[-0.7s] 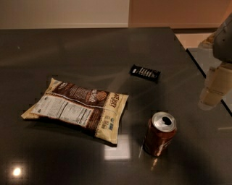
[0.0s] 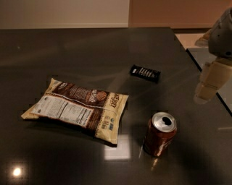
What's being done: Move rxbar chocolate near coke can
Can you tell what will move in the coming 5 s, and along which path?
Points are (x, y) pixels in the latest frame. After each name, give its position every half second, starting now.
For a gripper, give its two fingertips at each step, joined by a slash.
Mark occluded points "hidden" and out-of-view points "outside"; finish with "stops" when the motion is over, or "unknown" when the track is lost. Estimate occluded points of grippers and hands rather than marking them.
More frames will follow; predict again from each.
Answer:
robot gripper: (198, 101)/(196, 44) (183, 94)/(185, 44) (167, 86)/(173, 44) (158, 87)/(166, 51) (153, 87)/(161, 55) (151, 88)/(158, 59) (149, 89)/(156, 61) (147, 85)/(152, 66) (147, 81)/(149, 69) (148, 79)/(149, 71) (148, 79)/(149, 71)

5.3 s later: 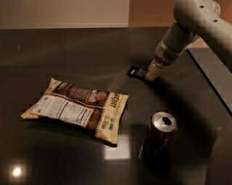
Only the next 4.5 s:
black rxbar chocolate bar: (143, 74) (147, 76) (153, 80) (160, 85) (168, 90) (166, 101) (165, 112) (163, 116) (162, 116) (161, 118)
robot gripper: (148, 79)/(149, 71) (153, 80)/(153, 72) (160, 82)/(159, 74) (168, 84)/(167, 76) (176, 86)/(174, 78) (174, 96)/(172, 89) (172, 105)/(170, 99) (170, 109)/(168, 103) (170, 110)/(167, 104) (170, 116)/(167, 99)

